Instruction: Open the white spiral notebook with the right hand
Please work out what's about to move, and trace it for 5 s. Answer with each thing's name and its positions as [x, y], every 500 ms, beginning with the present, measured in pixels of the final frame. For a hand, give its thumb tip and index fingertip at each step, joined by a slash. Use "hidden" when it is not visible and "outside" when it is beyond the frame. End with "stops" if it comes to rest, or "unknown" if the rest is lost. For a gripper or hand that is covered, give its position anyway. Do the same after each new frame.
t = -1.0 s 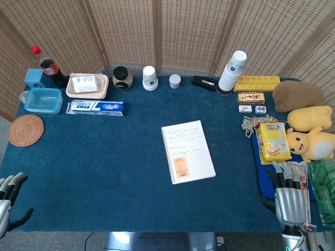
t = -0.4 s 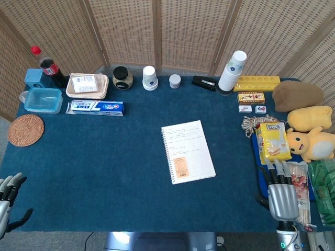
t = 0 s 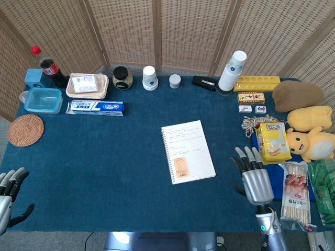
white spiral notebook: [187, 152] [187, 152] [187, 152] [187, 151] [185, 150] [178, 144] [172, 137] [170, 135] [159, 134] [150, 135] [150, 135]
left hand: [33, 204]/[29, 172] [33, 201]/[29, 168] [35, 201]/[30, 169] [33, 202]/[28, 170] [31, 202]/[26, 170] [28, 204]/[22, 172] [24, 205]/[16, 174] [20, 207]/[10, 176] [16, 209]/[5, 178] [15, 210]/[4, 179] [20, 210]/[12, 178]
right hand: [233, 184]/[231, 157] [214, 183]/[206, 153] [213, 182]/[205, 156] [211, 181]/[203, 155] [206, 177]/[200, 152] [195, 170]/[191, 145] [182, 161]/[178, 136] [171, 156]/[162, 128] [140, 158]/[128, 133] [138, 158]/[125, 133] [174, 161]/[165, 133]

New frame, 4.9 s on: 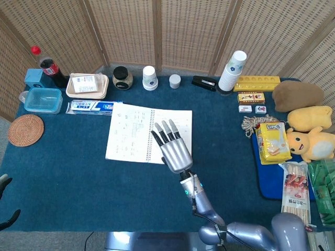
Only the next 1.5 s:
right hand: [162, 158]/[152, 131] [222, 175]/[218, 144] [252, 191]/[256, 160] [269, 200]/[276, 170]

